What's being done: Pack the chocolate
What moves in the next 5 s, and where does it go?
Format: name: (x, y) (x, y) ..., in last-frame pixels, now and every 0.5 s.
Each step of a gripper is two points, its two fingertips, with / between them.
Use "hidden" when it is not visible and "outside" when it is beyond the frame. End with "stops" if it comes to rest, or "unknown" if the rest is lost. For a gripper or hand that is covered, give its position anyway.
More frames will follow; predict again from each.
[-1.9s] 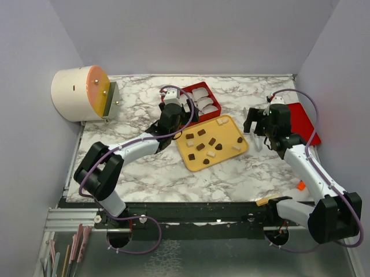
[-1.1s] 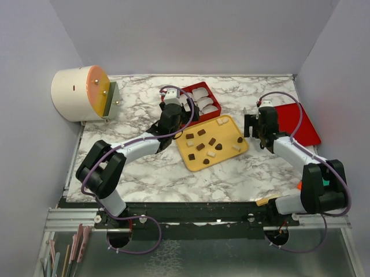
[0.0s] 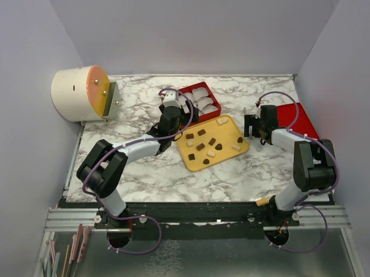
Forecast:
metal tongs: (254, 128) (254, 128) (256, 128) (256, 119) (255, 119) (251, 121) (238, 124) (237, 129) (233, 132) (231, 133) (230, 132)
robot's right gripper: (247, 131)/(264, 131) (248, 132)/(264, 132) (252, 132)/(260, 132) (254, 123)/(261, 123) (250, 123)/(259, 123) (248, 124)/(256, 124) (235, 127)/(243, 126) (233, 134)/(242, 132) (230, 138)/(238, 136) (227, 136)/(234, 134) (226, 135)/(234, 133)

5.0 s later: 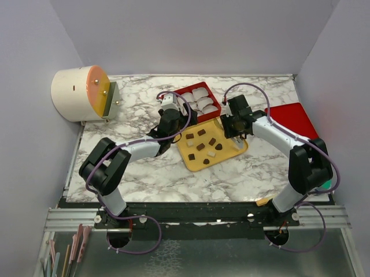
metal tongs: (230, 132) (230, 132) (230, 132) (230, 130) (226, 121) (214, 103) (208, 98) stops
white chocolate piece: (220, 122) (220, 122) (220, 122) (219, 119) (215, 109) (203, 91) (198, 89) (199, 91) (199, 90) (197, 93) (197, 93)
robot's left gripper: (180, 116)/(196, 113) (179, 117)/(196, 114) (178, 118)/(194, 114) (174, 115)/(191, 110) (171, 112)/(188, 107) (164, 108)/(181, 102) (159, 107)/(176, 100) stops
robot's right gripper: (226, 135)/(234, 133) (227, 136)/(234, 134) (228, 136)/(234, 133) (228, 134)/(234, 132) (226, 123)/(232, 121) (211, 105)/(217, 103) (206, 103)/(212, 100) stops

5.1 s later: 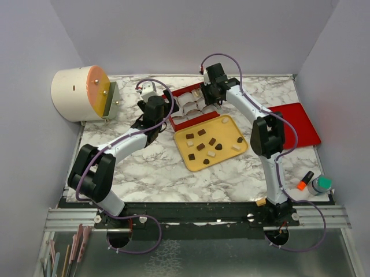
metal tongs: (208, 99) (211, 111) (215, 125) (218, 136) (217, 137) (216, 138) (216, 139) (216, 140) (215, 142) (217, 142) (219, 140)
brown chocolate piece: (201, 132) (201, 132) (201, 132) (201, 132) (202, 132) (203, 131) (205, 131) (206, 130) (206, 130) stops
robot's right gripper: (207, 103)/(212, 101) (217, 115)/(222, 112) (217, 136)/(222, 133) (215, 139)/(222, 135) (212, 142)/(219, 138) (212, 144)/(220, 140) (214, 141)/(222, 137) (215, 143)/(222, 139) (213, 146)/(221, 143) (216, 145)/(222, 142) (217, 142)/(223, 140)

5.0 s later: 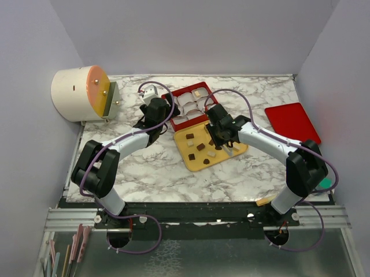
metal tongs: (219, 140) (217, 130) (205, 113) (195, 106) (196, 106) (197, 105) (197, 105) (197, 106) (199, 107) (215, 116) (227, 140)
brown chocolate piece: (208, 128) hidden hidden (183, 95) (185, 95) (187, 95) (186, 96) (186, 98) stops
robot's left gripper: (160, 112)/(176, 106) (160, 112)/(176, 105) (158, 110)/(175, 103) (149, 103)/(167, 96) (145, 101)/(163, 95) stops
robot's right gripper: (217, 142)/(223, 140) (214, 133)/(220, 130) (203, 115)/(208, 112) (193, 108)/(198, 105) (195, 108)/(200, 106) (195, 108)/(200, 106) (194, 108)/(199, 106) (194, 109)/(200, 106) (198, 110)/(203, 107) (214, 121)/(219, 119) (225, 144)/(230, 142)

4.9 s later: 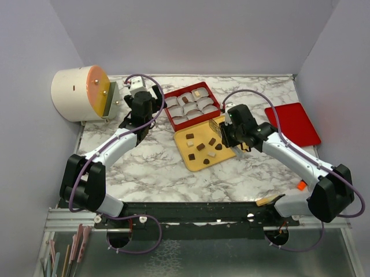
metal tongs: (226, 137) (229, 146) (226, 155) (224, 159) (225, 157) (225, 152) (227, 148) (228, 147) (229, 145) (228, 141) (227, 141)
brown chocolate piece: (212, 141) (212, 141) (212, 141) (212, 141) (214, 140) (216, 137) (216, 136) (218, 134) (220, 132) (220, 132) hidden
robot's right gripper: (224, 141)/(229, 139) (227, 149)/(232, 148) (224, 158)/(229, 156) (222, 162)/(227, 161) (222, 160)/(227, 159) (222, 155)/(227, 153) (223, 151)/(228, 150) (224, 151)/(230, 149) (227, 148)/(232, 147) (224, 142)/(230, 140) (223, 143)/(230, 142)

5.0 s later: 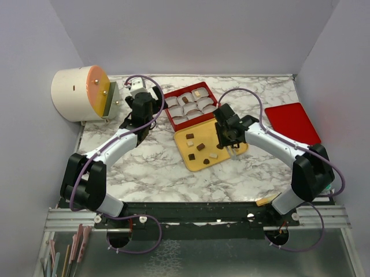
metal tongs: (227, 141) (226, 142) (227, 142) (230, 141) (230, 141) (228, 143) (227, 143) (227, 144) (223, 136) (207, 119) (188, 106)
brown chocolate piece: hidden hidden hidden hidden hidden hidden hidden hidden hidden (195, 102) (177, 91)
robot's right gripper: (223, 143)/(230, 142) (223, 145)/(230, 143) (224, 145)/(232, 144) (226, 143)/(234, 141) (226, 144)/(234, 143) (224, 147)/(232, 146) (223, 148)/(230, 147) (224, 147)/(230, 146) (221, 138)/(227, 136) (206, 120)/(212, 119) (186, 110)/(191, 108)

